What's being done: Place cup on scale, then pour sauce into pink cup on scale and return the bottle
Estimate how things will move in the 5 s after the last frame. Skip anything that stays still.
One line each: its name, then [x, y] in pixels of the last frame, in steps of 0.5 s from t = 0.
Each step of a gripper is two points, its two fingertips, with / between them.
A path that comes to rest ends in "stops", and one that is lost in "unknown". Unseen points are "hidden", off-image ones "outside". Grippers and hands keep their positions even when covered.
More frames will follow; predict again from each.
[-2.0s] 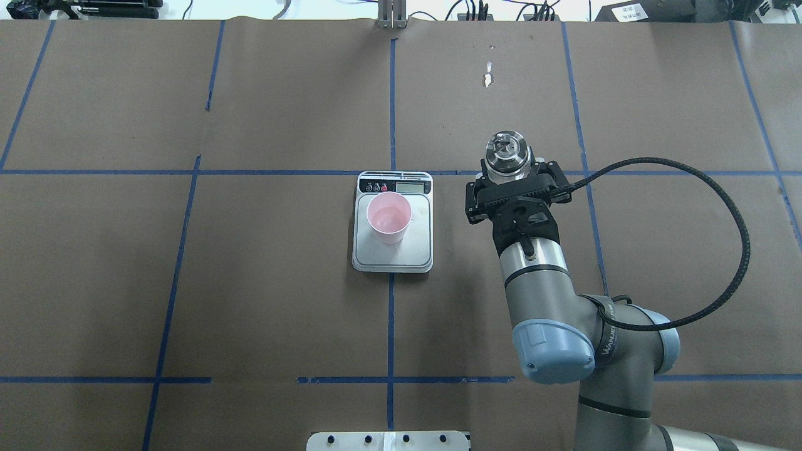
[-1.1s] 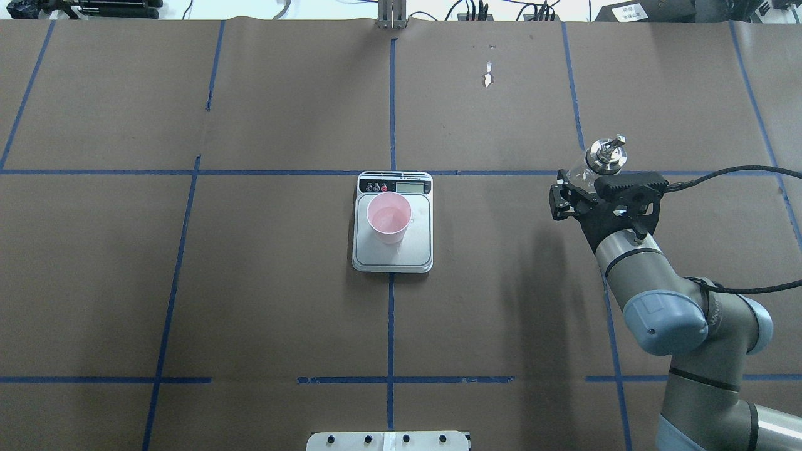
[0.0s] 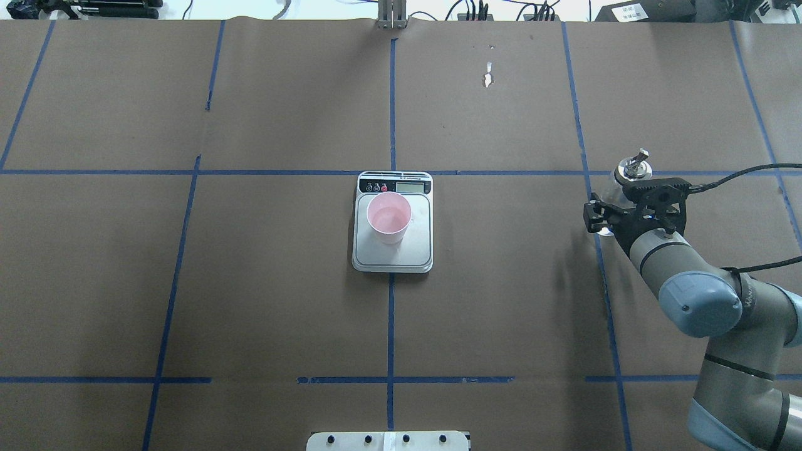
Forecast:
clear glass bottle with metal spout: [617, 192] [614, 195] [611, 199] [611, 202] [611, 204] [612, 208] [613, 212] stops
robot's right gripper: [594, 197]/[628, 195] [592, 200]/[626, 197] [589, 204]/[623, 201] [585, 207]/[628, 202] [583, 207]/[631, 202] [582, 208]/[629, 203] [582, 214]/[630, 208] [592, 223]/[641, 216] [613, 240]/[665, 232] [636, 246]/[693, 235] [654, 216]/[715, 204]

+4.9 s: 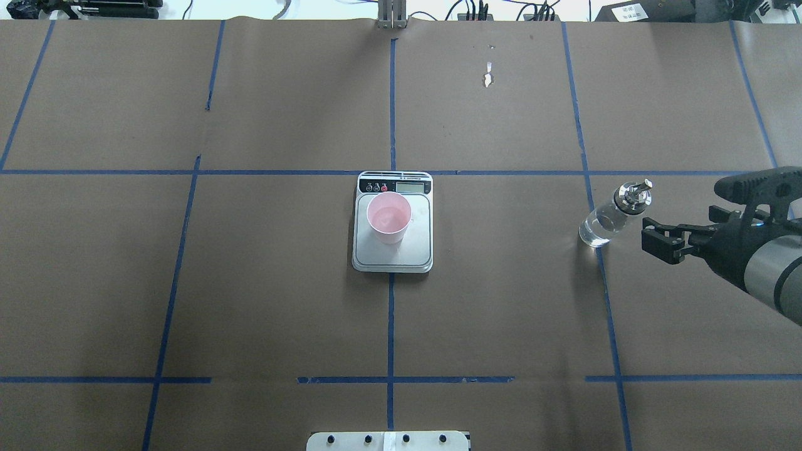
robot's right gripper: [648, 223]/[709, 212] [702, 180]/[762, 163] [753, 149]/outside [776, 172]/outside outside outside outside outside outside outside outside

